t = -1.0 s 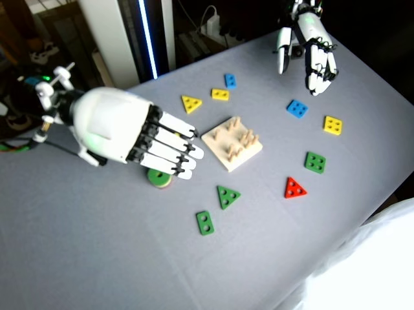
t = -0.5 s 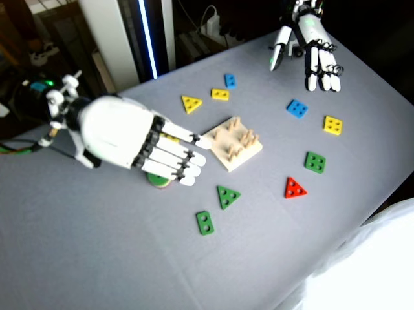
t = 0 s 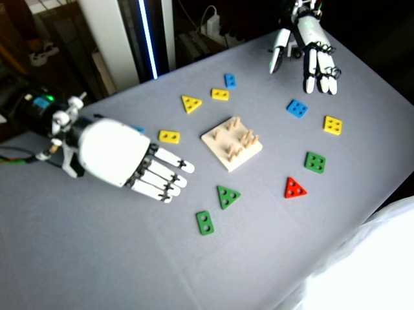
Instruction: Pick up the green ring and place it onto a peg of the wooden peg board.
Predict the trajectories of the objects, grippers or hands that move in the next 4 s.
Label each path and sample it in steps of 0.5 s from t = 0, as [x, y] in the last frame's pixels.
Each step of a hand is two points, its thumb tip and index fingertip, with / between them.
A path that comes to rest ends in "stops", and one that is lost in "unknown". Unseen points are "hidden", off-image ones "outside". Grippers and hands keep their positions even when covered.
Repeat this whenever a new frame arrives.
green ring: hidden [159, 176] hidden hidden hidden hidden hidden [221, 139] hidden
left robot hand: [153, 155]/[193, 169] [152, 167]/[187, 181] [153, 170]/[181, 183] [172, 154]/[193, 162] [205, 128]/[223, 130] [217, 126]/[236, 125] [219, 129]/[239, 127] [222, 126]/[254, 125] [207, 112]/[246, 115]

